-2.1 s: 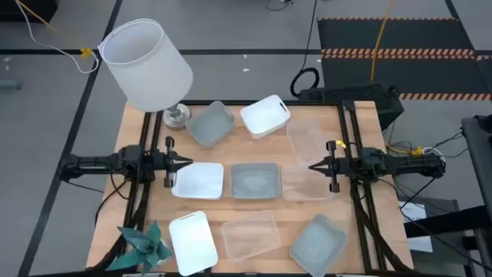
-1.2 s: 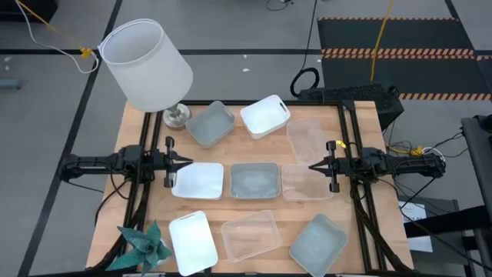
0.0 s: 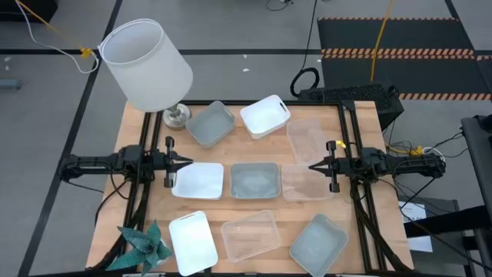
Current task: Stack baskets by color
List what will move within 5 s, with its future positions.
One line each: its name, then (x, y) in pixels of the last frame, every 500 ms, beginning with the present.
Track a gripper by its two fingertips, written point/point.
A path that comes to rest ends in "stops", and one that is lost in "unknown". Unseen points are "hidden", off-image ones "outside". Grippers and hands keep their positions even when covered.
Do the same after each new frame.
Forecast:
robot's left gripper: (193, 162)/(193, 164) (193, 162)/(193, 164) (193, 162)/(193, 164) (193, 162)/(193, 164) (193, 162)/(193, 164) (193, 162)/(193, 164) (193, 162)/(193, 163) (193, 161)/(193, 163) (193, 161)/(193, 163) (189, 158)/(189, 159) (180, 147)/(180, 147)
robot's right gripper: (308, 168)/(308, 168) (308, 168)/(308, 168) (308, 168)/(308, 168) (308, 168)/(308, 168) (310, 173)/(310, 173) (312, 168)/(312, 168) (314, 161)/(314, 161) (322, 139)/(322, 139) stops

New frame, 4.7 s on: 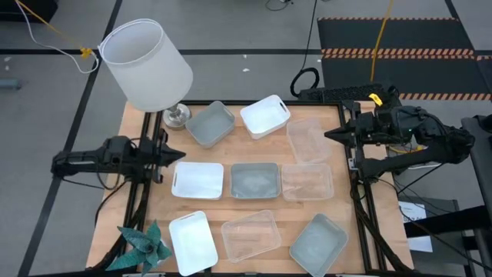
robot's left gripper: (186, 155)/(186, 155) (182, 143)/(182, 144) (191, 141)/(191, 142) (210, 164)/(210, 164) (215, 183)/(215, 184) stops
robot's right gripper: (321, 136)/(321, 136) (321, 137)/(321, 137) (318, 137)/(318, 137) (297, 141)/(297, 141) (292, 145)/(292, 145) (292, 147)/(292, 147) (303, 160)/(303, 160) (305, 139)/(305, 139) (296, 141)/(298, 136) (289, 143)/(294, 137) (288, 144)/(293, 138)

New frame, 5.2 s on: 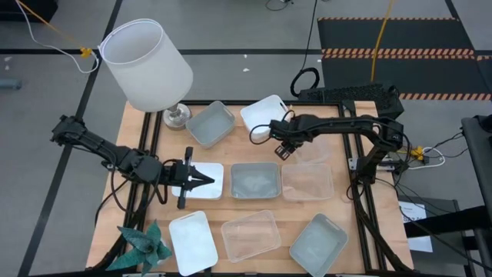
clear plastic basket: (307, 140) (310, 137) (313, 134) (315, 132) (316, 134) (316, 145) (312, 160) (309, 167) (311, 169) (314, 171) (312, 174)
robot's right gripper: (290, 144)/(294, 139) (292, 144)/(294, 142) (297, 143)/(297, 143) (310, 142)/(310, 142) (314, 146)/(314, 146) (314, 165)/(314, 165) (312, 180)/(312, 180) (310, 188)/(310, 188) (312, 189)/(312, 189) (315, 190)/(315, 190) (312, 192)/(312, 192)

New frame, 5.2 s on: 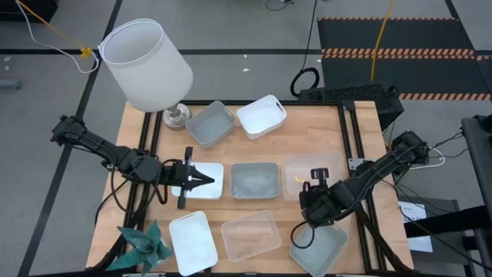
robot's left gripper: (215, 181)/(215, 182) (215, 181)/(215, 182) (215, 181)/(215, 182) (215, 181)/(215, 182) (217, 182)/(217, 182) (225, 172)/(225, 173) (231, 148)/(232, 149) (234, 136)/(236, 139) (221, 133)/(226, 139) (217, 131)/(222, 136) (219, 134)/(221, 136)
robot's right gripper: (312, 193)/(312, 193) (310, 196)/(310, 196) (310, 196)/(310, 195) (308, 197)/(308, 190) (307, 197)/(307, 189) (304, 179)/(306, 171) (307, 173)/(309, 165) stops

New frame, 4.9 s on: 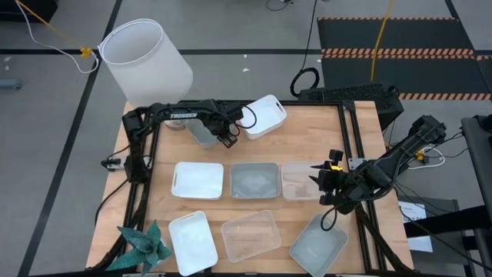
gray plastic basket: (211, 124) (210, 127) (218, 131) (230, 139) (245, 153) (256, 167) (254, 171) (252, 173) stops
robot's left gripper: (218, 133)/(221, 137) (219, 139)/(219, 140) (225, 146)/(225, 146) (236, 158)/(236, 159) (250, 175)/(250, 175) (259, 188)/(259, 188) (255, 190)/(255, 190) stops

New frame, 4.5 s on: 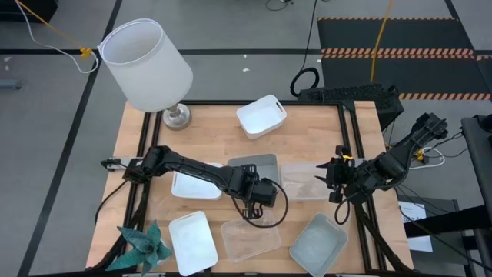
gray plastic basket: (319, 245) (319, 245) (319, 245) (319, 245) (319, 245) (319, 245) (319, 245) (319, 245) (320, 246) (326, 251) (325, 258)
robot's left gripper: (255, 192)/(255, 193) (255, 189)/(255, 194) (257, 186)/(257, 196) (257, 183)/(257, 189) (255, 189)/(254, 194) (242, 216)/(242, 222) (237, 237)/(237, 243) (247, 244)/(247, 251) (254, 236)/(254, 242) (262, 233)/(262, 239) (273, 243)/(268, 255)
robot's right gripper: (315, 175)/(316, 166) (314, 175)/(316, 167) (314, 175)/(315, 167) (312, 173)/(314, 165) (309, 175)/(311, 166) (299, 201)/(298, 192) (314, 257)/(310, 248) (331, 275)/(327, 267) (329, 271)/(326, 264) outside outside

